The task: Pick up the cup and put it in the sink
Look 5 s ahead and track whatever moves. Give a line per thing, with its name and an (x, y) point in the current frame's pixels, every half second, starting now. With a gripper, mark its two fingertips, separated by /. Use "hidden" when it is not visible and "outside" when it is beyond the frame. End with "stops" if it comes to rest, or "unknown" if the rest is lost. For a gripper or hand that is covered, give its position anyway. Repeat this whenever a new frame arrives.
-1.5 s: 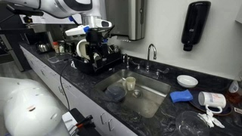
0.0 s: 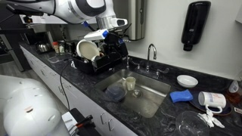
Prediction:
gripper: (125, 63)/(113, 62) (137, 71)/(126, 69) (147, 78)/(136, 73) (153, 79)/(141, 74) (154, 78)/(142, 73) (158, 84)/(146, 77) (169, 100)/(153, 91) (185, 109)/(163, 101) (193, 112)/(170, 105) (187, 116)/(166, 108) (189, 121)/(169, 112)

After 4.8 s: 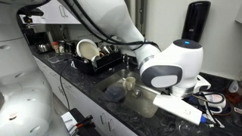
clear glass bowl: (192, 125) (192, 125) (191, 125) (190, 120) (180, 106) (163, 90) (151, 88) (147, 97) (147, 102) stops
gripper: (187, 119)/(167, 110) (187, 122)/(171, 114) (182, 118)/(176, 115) (177, 116)/(176, 116) (170, 102)/(169, 102) (151, 83)/(150, 83) (142, 84)/(141, 84) (139, 94)/(139, 93) (141, 100)/(139, 99) (150, 98)/(142, 94) (156, 90)/(144, 86)

